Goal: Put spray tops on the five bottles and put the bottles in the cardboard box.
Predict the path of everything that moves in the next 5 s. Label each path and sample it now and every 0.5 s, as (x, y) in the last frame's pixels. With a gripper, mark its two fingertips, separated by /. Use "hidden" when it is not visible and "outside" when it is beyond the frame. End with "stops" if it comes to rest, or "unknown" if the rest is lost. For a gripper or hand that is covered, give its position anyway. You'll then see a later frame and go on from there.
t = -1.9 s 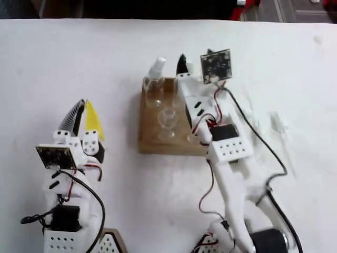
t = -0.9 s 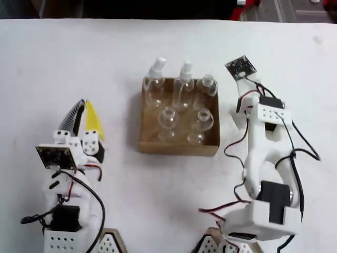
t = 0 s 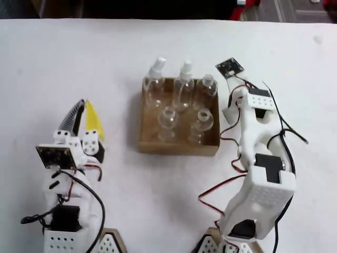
white spray top with tube: hidden hidden hidden hidden hidden (172, 91) (156, 107) (164, 115) (195, 91) (225, 61) (245, 40)
white spray top with tube: hidden (239, 138) (241, 138) (243, 137) (240, 134) (236, 130) (236, 130) (236, 130) hidden hidden hidden
left gripper: (83, 99)/(87, 100) (83, 99)/(87, 100) (84, 99)/(88, 100) (107, 101)/(131, 104) (126, 108)/(150, 116) (145, 115)/(168, 129) (144, 116)/(167, 130) stops
right gripper: (235, 114)/(246, 106) (239, 108)/(247, 101) (262, 96)/(271, 92) (282, 62)/(294, 61) (220, 69)/(231, 67) (157, 77)/(169, 72) (144, 99)/(156, 94) (154, 112)/(166, 106) (184, 82)/(197, 79) (214, 46)/(229, 45) (236, 28)/(250, 29)

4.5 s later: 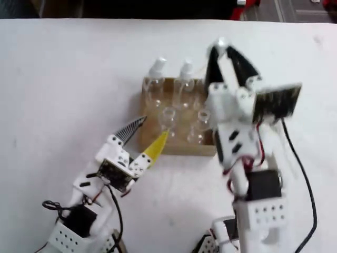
white spray top with tube: (225, 61) (245, 40) (235, 42) (233, 43) (232, 44) (230, 45) (224, 54) (218, 64) (213, 74) (211, 78) (209, 80)
right gripper: (214, 46)/(229, 45) (236, 28)/(250, 29) (229, 33)/(241, 33) (227, 33)/(239, 34) (225, 34)/(237, 34) (223, 35)/(236, 34) (219, 46)/(230, 45) (214, 56)/(225, 56) (210, 66)/(220, 66) (207, 69)/(221, 68) (226, 71)/(237, 70)

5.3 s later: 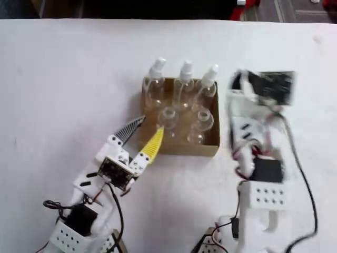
left gripper: (145, 115)/(163, 126) (139, 114)/(143, 116) (120, 108)/(124, 110) (98, 108)/(103, 110) (118, 126)/(123, 128) (119, 123)/(123, 126) (119, 123)/(123, 126) (119, 123)/(123, 126) (120, 124)/(124, 126) (122, 124)/(126, 126) (123, 124)/(127, 126)
right gripper: (240, 72)/(249, 72) (260, 114)/(264, 117) (246, 115)/(251, 116) (247, 114)/(251, 115) (247, 114)/(251, 115) (247, 114)/(251, 115) (244, 113)/(249, 114) (260, 111)/(269, 113) (270, 113)/(281, 116) (277, 117)/(291, 119) (277, 119)/(290, 118)

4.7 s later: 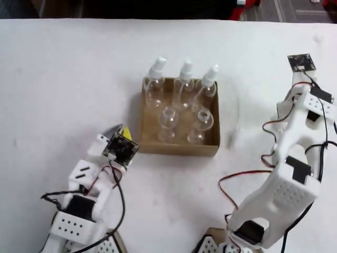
white spray top with tube: hidden hidden hidden hidden hidden hidden (195, 123) (181, 117) (161, 117) (157, 132) (154, 128)
left gripper: (123, 124)/(127, 126) (123, 124)/(127, 126) (124, 124)/(127, 126) (124, 124)/(127, 126) (127, 129)/(147, 136) (136, 133)/(166, 145) (142, 137)/(175, 152) (143, 142)/(175, 158) (142, 144)/(172, 164) (134, 133)/(162, 151) (134, 135)/(163, 154)
right gripper: (281, 119)/(295, 121) (274, 119)/(287, 117) (273, 118)/(283, 116) (291, 99)/(301, 96) (264, 85)/(277, 81) (221, 90)/(235, 85) (181, 101)/(195, 96) (166, 97)/(178, 91) (140, 103)/(152, 96) (137, 121)/(148, 114) (134, 115)/(145, 108)

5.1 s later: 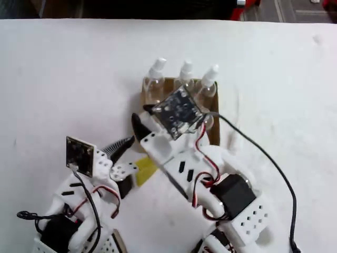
white spray top with tube: (153, 126) (157, 146) (157, 147) (176, 109) (175, 101) (173, 94) (171, 91) (168, 95) (165, 95) (168, 98) hidden
left gripper: (134, 136)/(164, 155) (136, 137)/(168, 149) (132, 135)/(164, 146) (131, 134)/(163, 145) (125, 132)/(155, 141) (118, 130)/(147, 137) (116, 128)/(143, 134) stops
right gripper: (133, 113)/(144, 106) (136, 135)/(147, 128) (140, 138)/(150, 130) (163, 96)/(175, 90) (161, 88)/(174, 83) (160, 80)/(174, 75) (158, 78)/(173, 73) (156, 85)/(170, 80) (154, 84)/(168, 79) (158, 87)/(171, 83) (160, 93)/(173, 88)

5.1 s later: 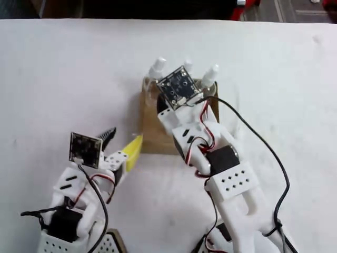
right gripper: (161, 94)/(174, 89) (161, 94)/(174, 89) (162, 94)/(182, 87) (203, 85)/(223, 82) (271, 104)/(291, 107) (253, 132)/(270, 133) (238, 134)/(253, 133) (238, 133)/(250, 133) (259, 136)/(268, 137) (287, 141)/(294, 145) (276, 139)/(284, 142)

